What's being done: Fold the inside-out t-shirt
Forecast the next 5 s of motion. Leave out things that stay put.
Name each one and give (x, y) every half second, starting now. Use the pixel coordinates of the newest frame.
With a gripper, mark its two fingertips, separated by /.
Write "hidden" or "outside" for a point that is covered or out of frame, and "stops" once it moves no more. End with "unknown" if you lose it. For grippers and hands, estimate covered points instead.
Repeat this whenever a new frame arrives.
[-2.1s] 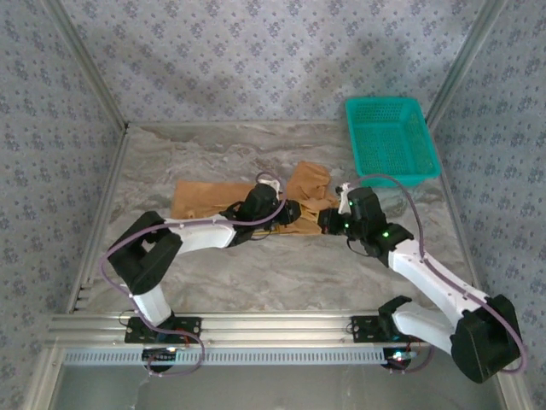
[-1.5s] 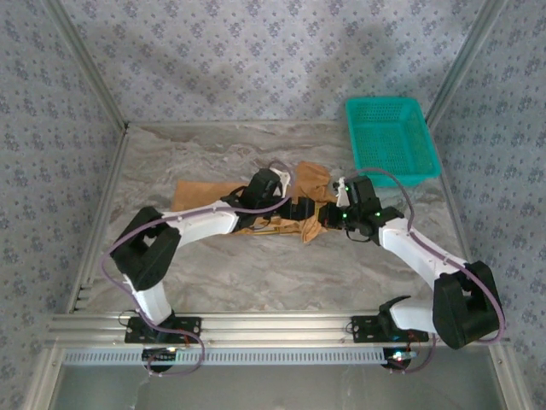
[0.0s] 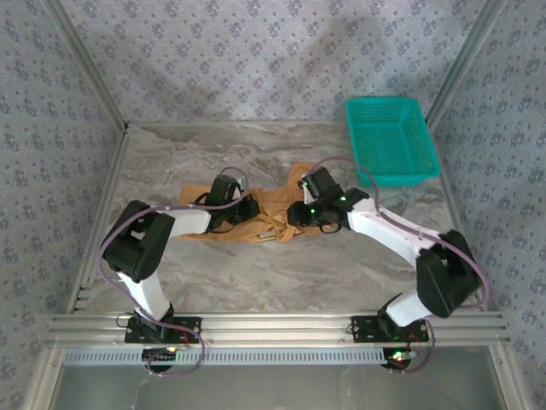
orange t-shirt: (262, 210) (259, 210) (254, 209) (249, 209) stops
robot's left gripper: (259, 209)/(259, 209) (252, 208)/(252, 208) (253, 208)/(253, 208) (256, 217)/(256, 217) (243, 220)/(243, 220) (243, 222)/(243, 222) (246, 216)/(246, 216) stops
robot's right gripper: (291, 218)/(301, 218) (294, 216)/(294, 216) (315, 216)/(315, 216) (282, 212)/(282, 212) (270, 231)/(281, 232) (270, 223)/(270, 223) (270, 221)/(270, 221) (284, 227)/(291, 227) (274, 228)/(284, 225) (281, 219)/(281, 219) (295, 231)/(295, 231)

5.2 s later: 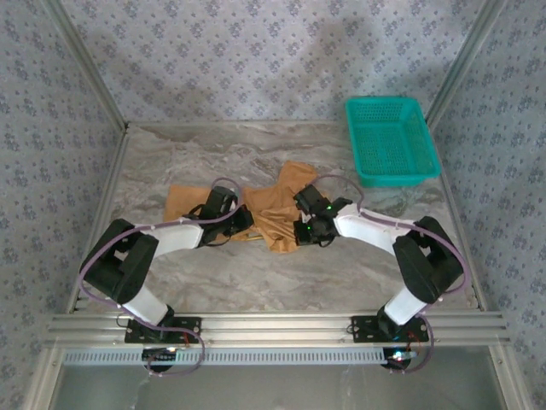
robot's left gripper: (251, 219)/(251, 219) (251, 218)/(251, 218) (251, 218)/(251, 218) (251, 216)/(251, 216) (241, 208)/(241, 208) (194, 219)/(220, 207) (175, 234)/(190, 223) (188, 221)/(188, 221) stops
robot's right gripper: (301, 239)/(302, 239) (276, 238)/(284, 238) (267, 238)/(274, 239) (268, 214)/(268, 214) (290, 220)/(290, 220) (248, 232)/(258, 231) (251, 257)/(268, 250) (284, 220)/(284, 220) (324, 225)/(338, 228) (307, 246)/(318, 246) (304, 245)/(308, 245)

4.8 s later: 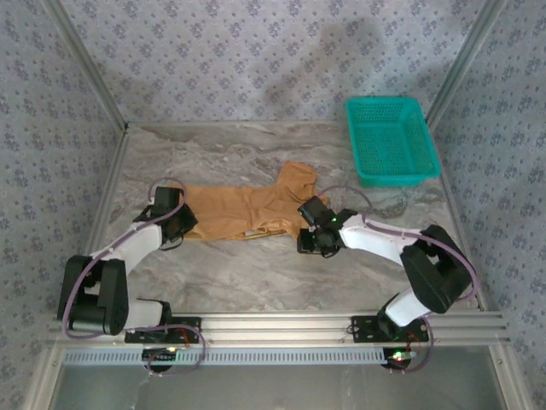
orange t-shirt: (251, 209) (251, 209) (261, 205) (262, 207) (260, 201) (258, 196) (259, 192) (245, 148) (245, 165) (251, 159) (258, 142)
robot's left gripper: (188, 222)/(188, 222) (186, 221)/(186, 221) (172, 194)/(172, 194) (188, 203)/(188, 203) (196, 167)/(205, 160) (211, 187)/(219, 180) (214, 170)/(214, 170) (126, 98)/(126, 98) (122, 113)/(122, 113) (164, 138)/(164, 138) (145, 116)/(145, 116)
robot's right gripper: (303, 247)/(312, 248) (302, 226)/(302, 226) (351, 174)/(351, 174) (328, 194)/(328, 194) (340, 170)/(340, 170) (332, 171)/(332, 171) (332, 169)/(332, 169) (357, 106)/(358, 106) (367, 115)/(367, 115) (341, 115)/(341, 115) (365, 96)/(365, 96)

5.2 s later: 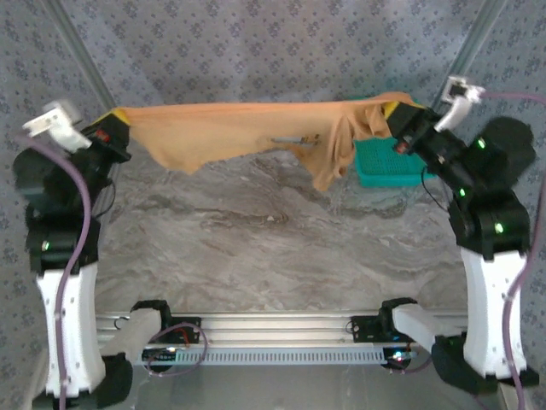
orange t-shirt: (260, 136) (250, 198) (256, 221) (261, 226) stops
robot's left gripper: (118, 111)/(118, 111) (92, 115)/(92, 115) (163, 153)/(163, 153) (170, 171)/(186, 159) (195, 207)/(207, 194) (187, 210)/(198, 197) (191, 206)/(202, 195) (192, 210)/(199, 203) (184, 221)/(190, 214) (181, 217)/(190, 207) (188, 203)/(198, 192)
robot's right gripper: (391, 101)/(391, 101) (411, 106)/(412, 106) (332, 128)/(332, 128) (305, 152)/(317, 158) (311, 193)/(313, 193) (305, 178)/(313, 180) (297, 151)/(311, 154) (308, 144)/(308, 144) (305, 127)/(319, 130) (301, 158)/(316, 161) (306, 181)/(321, 185)

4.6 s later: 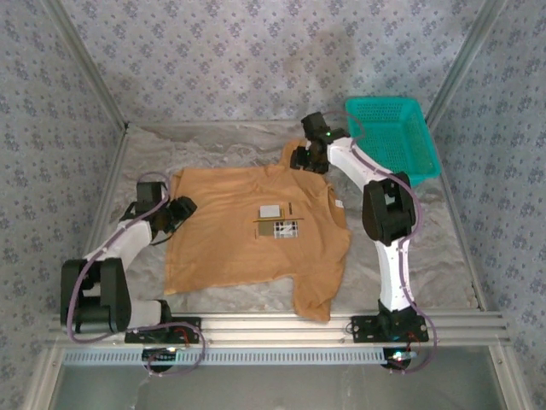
orange t-shirt: (260, 226) (259, 220) (254, 203) (257, 221) (257, 221) (257, 221) (257, 221) (257, 219) (258, 218) (254, 216) (244, 211)
robot's left gripper: (183, 218)/(193, 207) (188, 193)/(198, 182) (181, 187)/(192, 176) (182, 209)/(194, 197) (185, 201)/(195, 191) (187, 202)/(197, 193) (187, 202)/(196, 193) (186, 207)/(195, 198) (196, 175)/(204, 167) (189, 165)/(195, 157) (176, 157)/(185, 146)
robot's right gripper: (297, 166)/(312, 169) (308, 173)/(322, 177) (311, 164)/(325, 168) (319, 199)/(333, 201) (294, 137)/(305, 139) (294, 154)/(297, 155) (301, 132)/(301, 132) (285, 112)/(299, 118) (298, 150)/(311, 156) (312, 150)/(324, 157) (311, 139)/(323, 146)

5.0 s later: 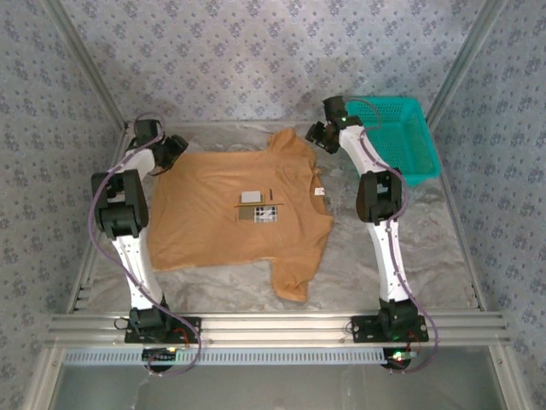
orange t-shirt: (244, 211) (244, 211) (253, 202) (261, 196) (262, 196) (263, 198) (265, 203) (266, 209) (266, 209) (264, 210) (261, 186)
robot's left gripper: (177, 157)/(185, 146) (183, 208)/(195, 196) (184, 202)/(195, 189) (175, 208)/(188, 195) (173, 248)/(185, 235) (171, 249)/(181, 234) (170, 246)/(177, 232) (158, 251)/(168, 237) (162, 259)/(170, 246) (164, 255)/(164, 255) (151, 211)/(151, 211)
robot's right gripper: (310, 139)/(322, 146) (292, 185)/(307, 190) (318, 187)/(332, 194) (318, 193)/(335, 197) (308, 267)/(321, 267) (310, 276)/(310, 276) (332, 297)/(334, 298) (330, 289)/(344, 291) (325, 290)/(338, 293) (328, 290)/(328, 290) (343, 211)/(343, 211)

